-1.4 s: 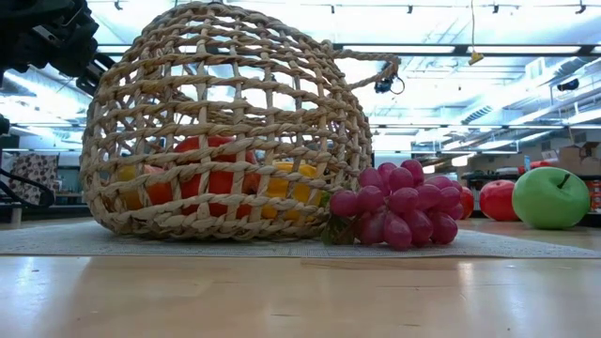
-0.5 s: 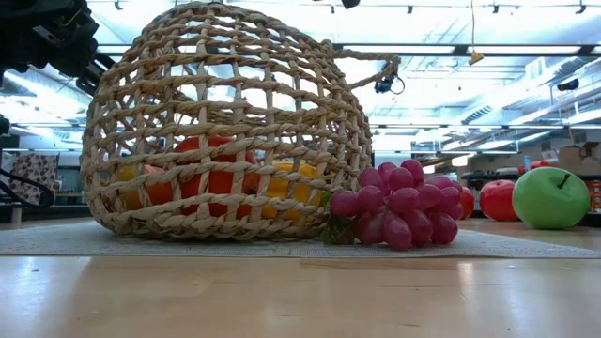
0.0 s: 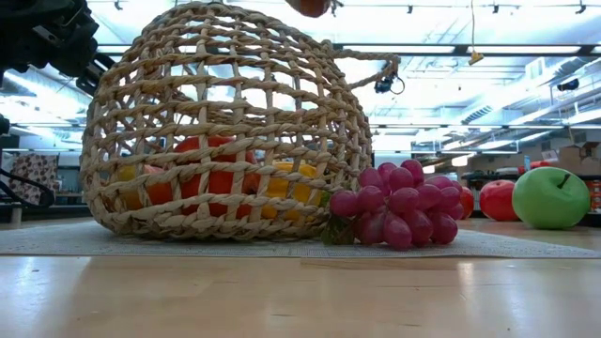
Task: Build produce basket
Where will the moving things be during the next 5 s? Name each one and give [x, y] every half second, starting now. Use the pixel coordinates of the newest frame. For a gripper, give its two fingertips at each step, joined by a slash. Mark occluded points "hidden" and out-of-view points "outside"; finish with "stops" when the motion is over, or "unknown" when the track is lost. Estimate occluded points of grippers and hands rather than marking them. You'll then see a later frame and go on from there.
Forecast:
reddish-brown pear: [309, 0] [288, 5] [266, 11] [258, 43] [269, 115] [283, 167] [289, 176] stops
robot's right gripper: outside outside/[270, 2] outside/[269, 8] [209, 42]/[234, 50] [224, 112]/[231, 99] [231, 90]/[245, 74] [291, 22]/[311, 28] [363, 86]/[386, 91] [398, 159]/[422, 161] [436, 190]/[461, 185] [436, 202]/[465, 199]

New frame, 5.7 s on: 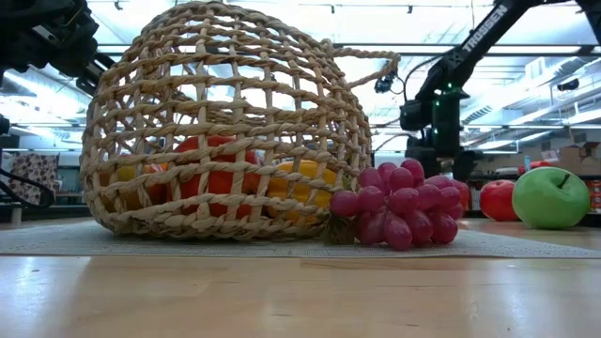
red apple: [452, 197] [385, 103] [347, 40] hidden [285, 0] [276, 4] [272, 7] [270, 10] [260, 7] [259, 7] [246, 42]
robot's right gripper: [431, 195]/[456, 195] [368, 101]/[385, 121] outside/[335, 4] outside outside [273, 23]/outside [267, 8]/outside outside/[284, 24] outside/[269, 18] outside/[271, 21] [258, 8]/[272, 37]

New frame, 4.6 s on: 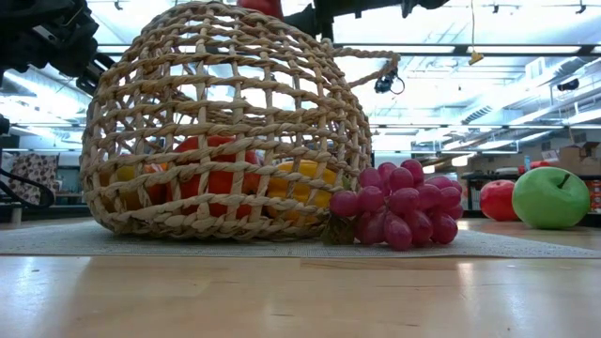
red apple: [259, 8] [243, 51] [226, 94] [209, 134] [191, 156] [184, 160] stops
green apple: [550, 198] [550, 198] [550, 198] [550, 198] [550, 198] [550, 198] [550, 198] [550, 198] [552, 198] [556, 197] [569, 198]
robot's right gripper: outside/[271, 23] [259, 12]/[273, 40] [225, 61]/[245, 82] [204, 120]/[223, 127] [207, 82]/[227, 96] [265, 14]/[280, 37] outside/[369, 23] [471, 91]/[486, 93] [513, 152]/[541, 147] [518, 195]/[554, 187] [515, 212]/[551, 207]

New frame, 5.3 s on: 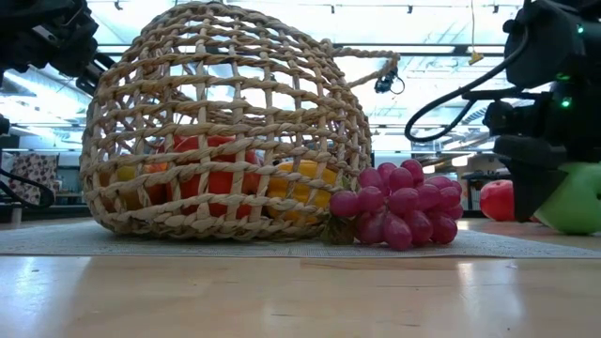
green apple: [573, 198] [565, 191] [484, 97] hidden hidden hidden hidden hidden [353, 5] [342, 1] [340, 2]
robot's right gripper: [521, 219]/[556, 212] [518, 218]/[551, 213] [439, 125]/[465, 145] outside outside outside outside outside/[348, 2] outside/[342, 15] outside/[332, 7] outside/[330, 8]

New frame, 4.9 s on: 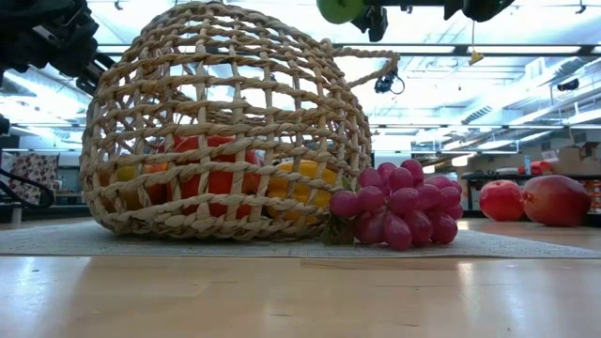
green apple: [341, 1] [336, 8] [293, 17] [263, 41] [250, 83] [249, 115] [267, 130] [285, 144] [296, 153] stops
robot's right gripper: outside/[330, 7] outside/[321, 14] outside/[295, 17] [225, 41]/[247, 66] [205, 110]/[223, 122] [210, 118]/[226, 130] [225, 64]/[246, 78] [297, 32]/[314, 46] [373, 52]/[390, 65] [384, 42]/[400, 62] [375, 42]/[389, 65]

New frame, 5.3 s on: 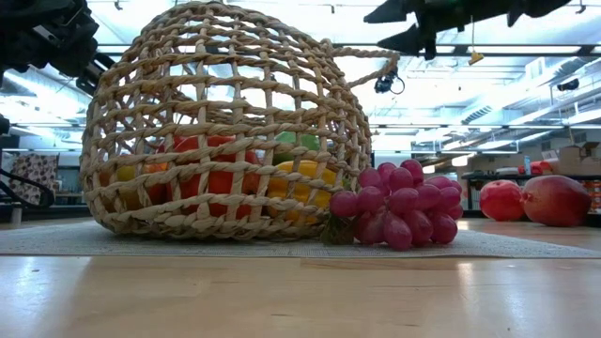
red pomegranate: [501, 201] [501, 201] [501, 201] [499, 201] [493, 201] [487, 202] hidden hidden hidden hidden hidden
robot's right gripper: [365, 20]/[377, 44] [372, 61]/[390, 78] [423, 124]/[451, 124] [459, 167]/[490, 158] [468, 184]/[501, 174] [470, 194]/[504, 188] [436, 186]/[464, 190] [411, 152]/[439, 154] [404, 189]/[431, 188] [399, 207]/[426, 207] [400, 208]/[424, 207]

